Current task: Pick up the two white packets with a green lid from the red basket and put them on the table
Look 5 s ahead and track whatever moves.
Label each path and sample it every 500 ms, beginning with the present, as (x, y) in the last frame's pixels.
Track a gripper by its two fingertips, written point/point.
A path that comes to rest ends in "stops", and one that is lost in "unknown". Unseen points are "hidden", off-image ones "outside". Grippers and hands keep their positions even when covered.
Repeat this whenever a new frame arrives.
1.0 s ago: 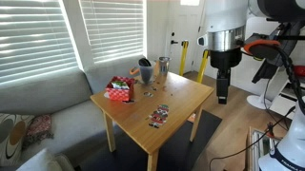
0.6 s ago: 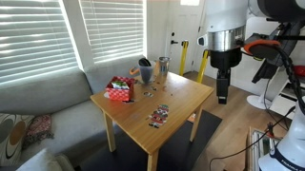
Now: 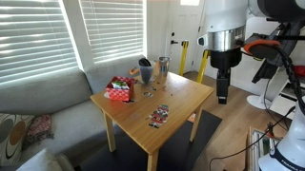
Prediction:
gripper: (224, 87)/(221, 101) (214, 79)/(207, 90) (180, 56)/(174, 64) (156, 60)/(153, 70) (156, 59)/(153, 68) (154, 60)/(152, 70) (131, 76)/(130, 90) (120, 82)/(118, 96) (117, 75)/(114, 89) (120, 77)/(117, 90) (120, 84)/(118, 90)

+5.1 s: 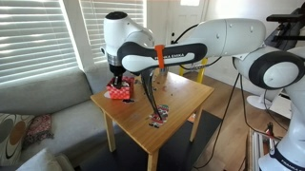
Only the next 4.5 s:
white packet with green lid: (120, 88) (126, 83) (129, 87) (130, 91) (132, 85) (136, 72) (151, 61) (172, 65) (185, 66) (182, 68)
white packet with green lid: (119, 87) (124, 83) (127, 87) (128, 90) (129, 85) (133, 72) (147, 61) (169, 64) (182, 65) (180, 67)
red woven basket: (120, 88) (126, 84) (130, 87) (130, 90) stops
gripper: (120, 84)/(119, 88) (126, 76)/(125, 79) (129, 83)/(129, 85) (128, 86)/(128, 88) (132, 82)/(132, 83) (136, 66)/(136, 67) (150, 48)/(150, 49) (170, 57)/(170, 58) (187, 57)/(187, 57) (183, 59)/(182, 59)

